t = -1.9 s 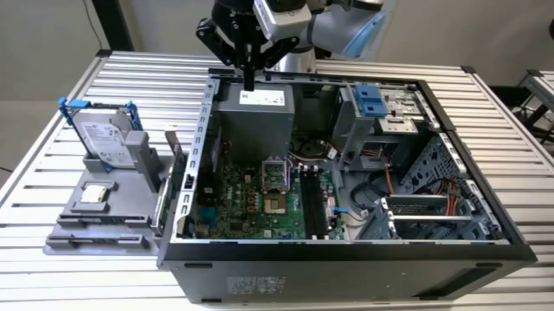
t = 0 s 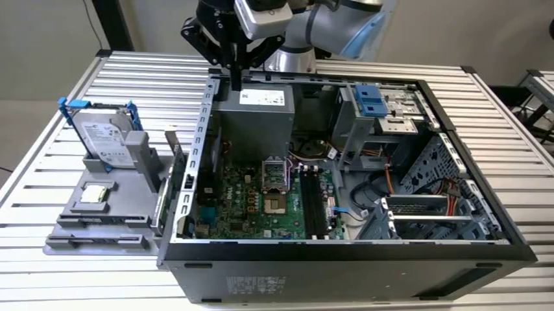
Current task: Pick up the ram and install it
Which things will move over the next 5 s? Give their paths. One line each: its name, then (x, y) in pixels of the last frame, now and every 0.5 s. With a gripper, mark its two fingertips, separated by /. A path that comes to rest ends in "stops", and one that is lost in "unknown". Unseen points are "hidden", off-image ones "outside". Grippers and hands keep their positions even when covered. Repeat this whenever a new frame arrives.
gripper: (238, 89)/(238, 89) (229, 89)/(229, 89) (219, 89)/(219, 89) (207, 89)/(207, 89) (196, 89)/(196, 89) (184, 89)/(184, 89) (173, 89)/(173, 89) (162, 89)/(162, 89) (151, 88)/(151, 88) (138, 88)/(138, 88) (123, 88)/(123, 88)

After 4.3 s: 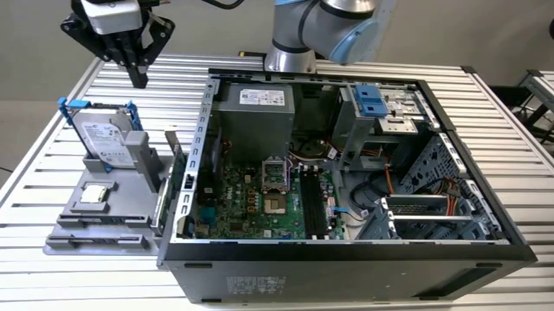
gripper: (143, 88)/(143, 88) (129, 88)/(129, 88) (116, 88)/(116, 88) (106, 88)/(106, 88) (96, 88)/(96, 88) (85, 88)/(85, 88) (74, 88)/(74, 88) (63, 88)/(63, 88) (56, 88)/(56, 88) (62, 88)/(62, 88) (67, 91)/(67, 91)

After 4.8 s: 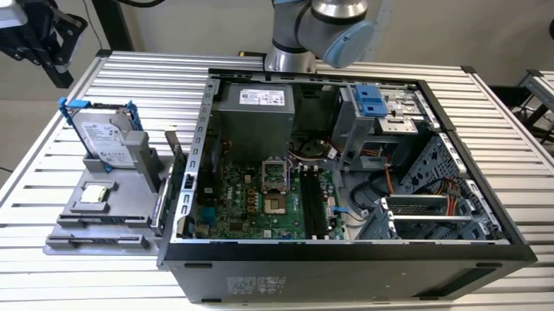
gripper: (66, 89)/(66, 89) (67, 94)/(67, 94) (64, 100)/(64, 100) (60, 106)/(60, 106) (57, 112)/(57, 112) (53, 118)/(53, 118) (51, 120)/(51, 120) (50, 122)/(50, 122) (46, 130)/(46, 130) (43, 137)/(43, 137) (40, 144)/(40, 144)

